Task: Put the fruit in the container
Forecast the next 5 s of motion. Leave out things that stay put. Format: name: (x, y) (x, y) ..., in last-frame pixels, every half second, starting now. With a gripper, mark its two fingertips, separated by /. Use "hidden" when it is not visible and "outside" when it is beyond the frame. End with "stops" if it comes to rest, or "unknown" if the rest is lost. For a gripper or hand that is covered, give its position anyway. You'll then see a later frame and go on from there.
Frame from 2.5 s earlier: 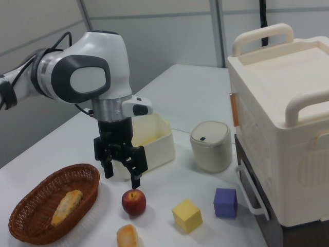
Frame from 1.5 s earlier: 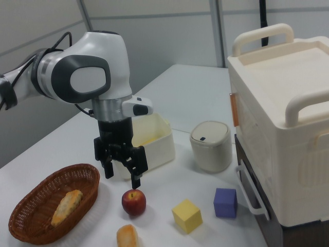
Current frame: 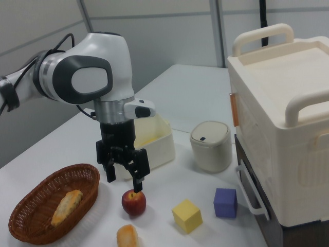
gripper: (138, 190)/(113, 181) (138, 190)/(113, 181) (129, 201)/(105, 191) (116, 213)/(93, 199) (127, 205)/(104, 192) (145, 191)/(121, 180) (156, 181)/(133, 171) (164, 179)/(140, 169) (170, 178)/(146, 168) (172, 178)/(148, 168) (157, 185)/(133, 177)

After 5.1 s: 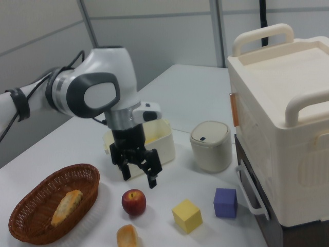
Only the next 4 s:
red apple: (134, 202) (133, 202) (132, 202) (131, 186) (131, 153) (130, 137) hidden hidden hidden
gripper: (152, 186)/(129, 179) (136, 190)/(116, 183) (141, 199)/(122, 193) (142, 200)/(126, 196) (140, 147)/(124, 145) (138, 124)/(123, 121) (139, 131)/(122, 128) (146, 136)/(129, 131) (155, 149)/(138, 140)

